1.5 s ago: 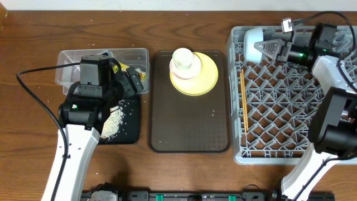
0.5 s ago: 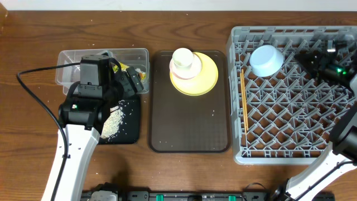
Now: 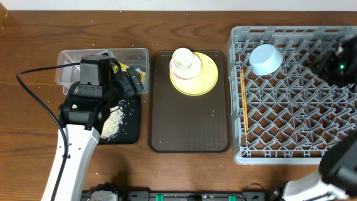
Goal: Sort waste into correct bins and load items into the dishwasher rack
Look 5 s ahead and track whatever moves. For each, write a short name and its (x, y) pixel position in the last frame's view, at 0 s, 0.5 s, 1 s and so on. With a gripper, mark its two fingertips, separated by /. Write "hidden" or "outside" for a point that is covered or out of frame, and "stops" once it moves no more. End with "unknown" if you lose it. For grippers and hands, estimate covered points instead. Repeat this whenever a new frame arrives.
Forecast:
white cup: (183, 59) (183, 59) (183, 59) (183, 59) hidden hidden hidden hidden (237, 90) (247, 89) (257, 87)
robot's right gripper: (311, 64)/(315, 68) (249, 49)/(256, 48) (189, 69)/(196, 64) (171, 65)/(179, 59) (173, 64)/(180, 59) (180, 70)/(183, 67) (182, 67)/(182, 67) (207, 65)/(207, 65) (236, 85)/(236, 85) (262, 91)/(262, 91) (264, 87)/(264, 87)

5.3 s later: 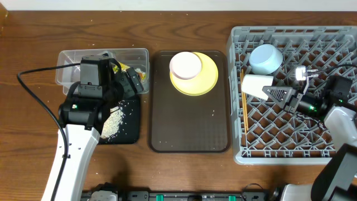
white cup: (257, 87) (255, 84) (263, 88) (266, 96) hidden hidden hidden hidden hidden (269, 101) (269, 101)
robot's right gripper: (263, 88)/(263, 88) (260, 91)/(260, 91) (267, 95)/(267, 95) (277, 101)/(279, 103) (301, 99)/(307, 100) (264, 104)/(271, 104) (240, 113)/(247, 111) (236, 112)/(242, 111) (238, 88)/(245, 87) (200, 75)/(206, 73) (170, 80)/(177, 74)

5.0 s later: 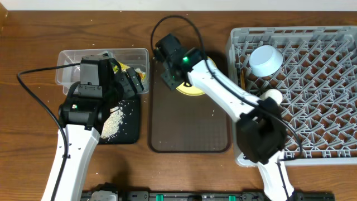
pink bowl: hidden hidden hidden (209, 46) (261, 32) (289, 27) (292, 32) (290, 40) (292, 47) (294, 53) hidden
robot's right gripper: (170, 80)/(177, 74) (176, 81)/(180, 77) (182, 80)/(182, 80) (197, 43)/(197, 43) (259, 29)/(259, 29) (299, 24)/(299, 24) (288, 29)/(288, 29) (303, 43)/(303, 44) (321, 54)/(318, 60) (328, 48)/(333, 53) (229, 47)/(238, 44)

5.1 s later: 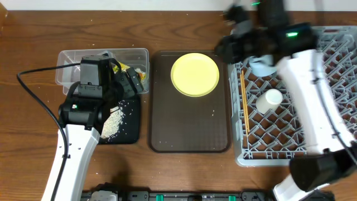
yellow plate: (195, 75) (195, 75) (195, 75) (195, 76) (210, 59) (225, 46) (236, 48) (239, 52) (244, 61) (240, 68) (240, 69)
robot's right gripper: (209, 53)/(220, 48) (170, 74)/(179, 67) (174, 88)/(181, 84) (176, 88)/(176, 88) (176, 61)/(176, 61) (215, 45)/(215, 45) (224, 45)/(224, 45) (233, 47)/(233, 47) (244, 54)/(244, 54) (257, 50)/(260, 52) (252, 76)/(259, 83)

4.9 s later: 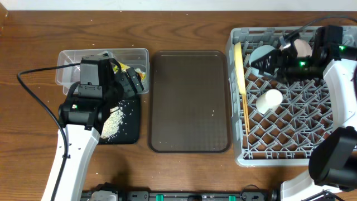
yellow plate: (240, 69) (240, 69) (239, 64) (238, 58) (238, 53) stops
robot's right gripper: (251, 66)/(259, 73) (239, 103)/(239, 103) (233, 100)/(233, 100) (242, 81)/(243, 82) (244, 80)/(246, 80) (255, 91)/(267, 93) (256, 92)/(283, 95) (256, 92)/(284, 95) (256, 92)/(284, 94) (270, 88)/(303, 88) (282, 99)/(321, 97)

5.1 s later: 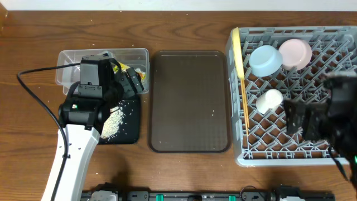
robot's left gripper: (115, 85)/(139, 75) (115, 85)/(139, 75) (115, 85)/(139, 75) (115, 85)/(139, 75) (115, 85)/(139, 75) (115, 85)/(139, 75) (115, 85)/(139, 75) (115, 85)/(139, 75) (115, 85)/(139, 75) (115, 84)/(139, 75) (108, 89)/(133, 79)
robot's right gripper: (285, 103)/(325, 101) (298, 146)/(346, 141) (285, 125)/(329, 120) (267, 109)/(303, 105) (258, 115)/(289, 112) stops

